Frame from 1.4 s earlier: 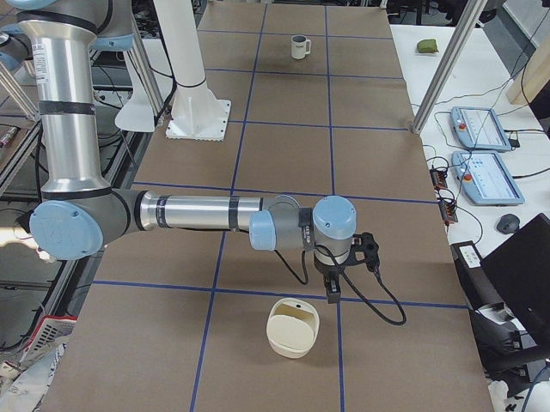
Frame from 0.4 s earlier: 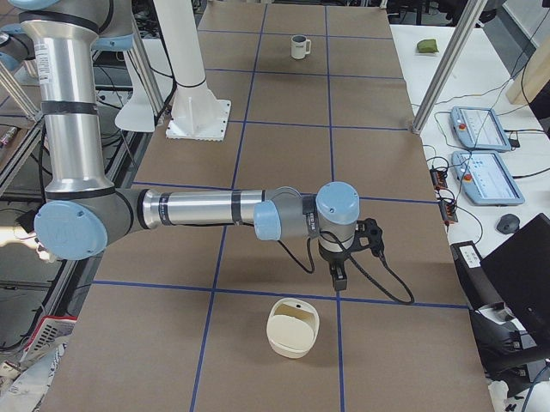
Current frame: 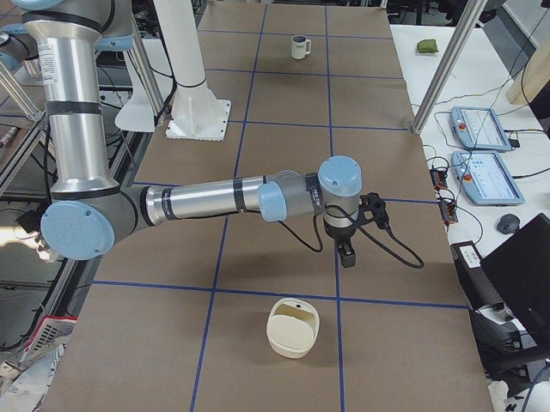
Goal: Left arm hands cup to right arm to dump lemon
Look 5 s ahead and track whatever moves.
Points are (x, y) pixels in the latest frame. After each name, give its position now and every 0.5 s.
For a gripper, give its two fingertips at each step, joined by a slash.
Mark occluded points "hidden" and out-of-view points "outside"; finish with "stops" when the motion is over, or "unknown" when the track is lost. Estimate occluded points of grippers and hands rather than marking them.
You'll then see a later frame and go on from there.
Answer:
white mug: (300, 47) (300, 47) (300, 47) (300, 47) (300, 47) (299, 48) (299, 48) (315, 47) (334, 45) (351, 45) (359, 59)
robot's left gripper: outside (310, 10)/(311, 18) (305, 22)/(305, 30) (303, 28)/(303, 37) (302, 33)/(300, 41) (302, 37)/(301, 44) (300, 43)/(300, 43) (310, 32)/(310, 33) (331, 32)/(332, 33) (348, 42)/(348, 42) (357, 58)/(357, 59)
robot's right gripper: (336, 234)/(346, 262) (337, 228)/(349, 255) (339, 217)/(350, 244) (343, 204)/(353, 231) (346, 196)/(355, 223) (346, 195)/(355, 221) (346, 193)/(356, 219) (353, 181)/(365, 207) (366, 158)/(382, 177) (366, 127)/(382, 140) (350, 108)/(365, 119)

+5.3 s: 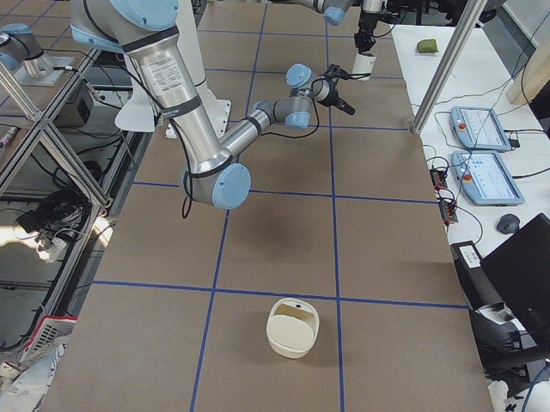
white mug: (363, 66) (358, 70) (353, 74) (349, 76) (345, 77) (342, 78) (339, 79) (337, 80) (335, 80) stops
robot's left gripper: (359, 63)/(359, 63) (353, 69)/(354, 69) (349, 73)/(349, 73) (346, 72)/(346, 72) (342, 74)/(342, 74) (338, 76)/(339, 76) (336, 76)/(336, 77) (335, 77)/(335, 77) (331, 76)/(332, 76) stops
robot's right gripper: (339, 103)/(354, 113) (323, 89)/(337, 96) (321, 83)/(335, 89) (323, 85)/(336, 90) (324, 83)/(338, 89) stops

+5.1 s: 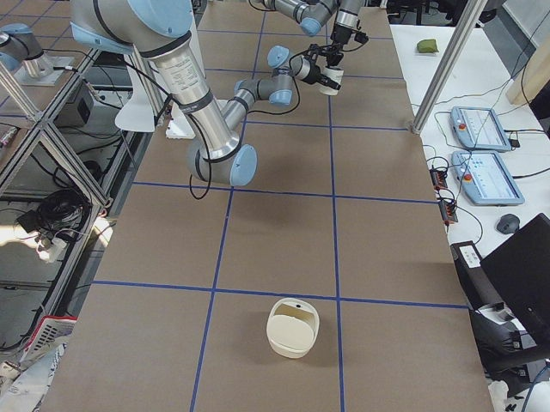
white mug: (332, 81) (334, 88) (337, 96) (336, 116) (330, 149) (324, 182) (316, 212) (309, 240) (305, 256) (303, 267) (300, 271)
robot's left gripper: (327, 78)/(327, 78) (324, 73)/(328, 76) (334, 60)/(341, 64) (349, 47)/(357, 51) (356, 42)/(361, 49) (348, 40)/(350, 47) (347, 39)/(348, 46) stops
robot's right gripper: (327, 82)/(340, 88) (328, 83)/(339, 90) (330, 90)/(341, 97) (342, 116)/(352, 125) (343, 151)/(354, 166) (319, 185)/(328, 206) (299, 217)/(302, 243) (300, 232)/(300, 259) (303, 238)/(298, 263) (307, 249)/(298, 272) (309, 257)/(296, 273)

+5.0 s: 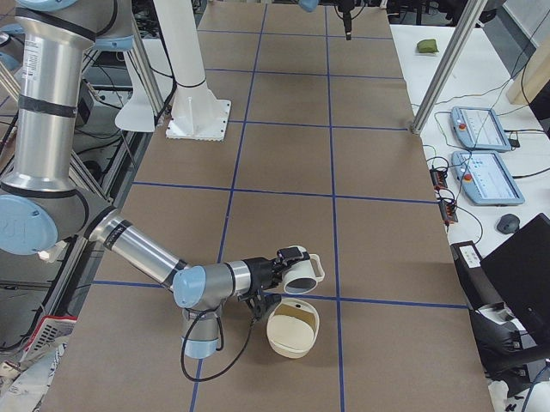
white mug: (300, 271) (301, 277) (302, 284) (301, 286) (299, 284) (299, 280) (298, 274) (297, 268) (306, 254) (324, 233) (363, 208)
robot's right gripper: (309, 257)/(296, 273) (319, 270)/(302, 277) (322, 278)/(303, 275) (315, 287)/(297, 278) (314, 285)/(295, 272) (315, 280)/(295, 269) (312, 270)/(293, 271) (307, 259)/(292, 272) (307, 232)/(298, 254) (319, 215)/(317, 243) (353, 195)/(356, 223)

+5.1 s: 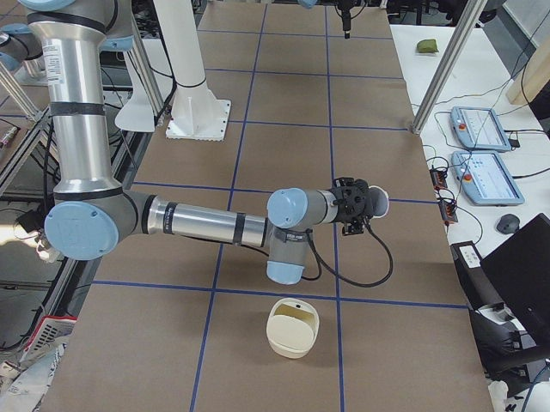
white mug: (374, 202) (384, 191) (379, 164) (365, 126) (351, 91) (342, 84) (335, 79) stops
robot's left gripper: (346, 33)/(347, 41) (345, 34)/(347, 42) (346, 34)/(347, 42) (346, 35)/(349, 42) (344, 37)/(347, 42) (338, 48)/(343, 51) (332, 55)/(337, 57) (334, 61)/(339, 64) (331, 66)/(336, 69) (330, 70)/(333, 72) (330, 73)/(333, 74)
robot's right gripper: (361, 192)/(367, 220) (379, 192)/(390, 212) (386, 165)/(399, 176) (370, 118)/(382, 123) (348, 94)/(359, 98) (334, 83)/(343, 85) stops

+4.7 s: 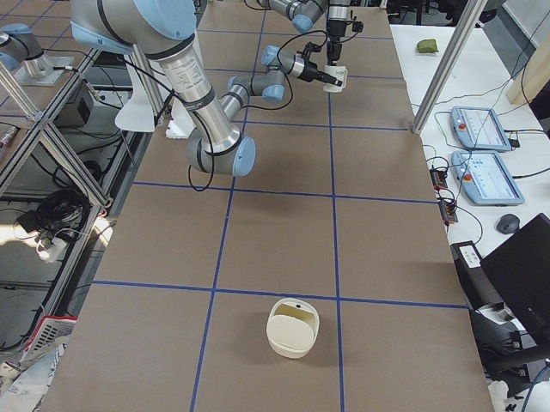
white mug: (335, 79) (335, 79) (335, 79) (335, 79) (345, 69) (358, 58) (365, 47) (347, 41) (328, 35) (312, 35) (303, 45)
robot's left gripper: (330, 72)/(333, 74) (330, 73)/(332, 75) (331, 75)/(331, 75) (331, 74)/(331, 75) (342, 63)/(342, 63) (356, 48)/(356, 48) (364, 43)/(364, 43) (350, 32)/(350, 33) (326, 26)/(327, 26) (310, 28)/(310, 29) (300, 40)/(300, 40)
robot's right gripper: (333, 82)/(342, 84) (333, 82)/(342, 84) (332, 82)/(342, 84) (332, 81)/(341, 84) (332, 81)/(341, 85) (331, 82)/(341, 85) (336, 80)/(347, 87) (348, 87)/(359, 97) (352, 101)/(362, 115) (357, 126)/(366, 144) (341, 145)/(352, 164)

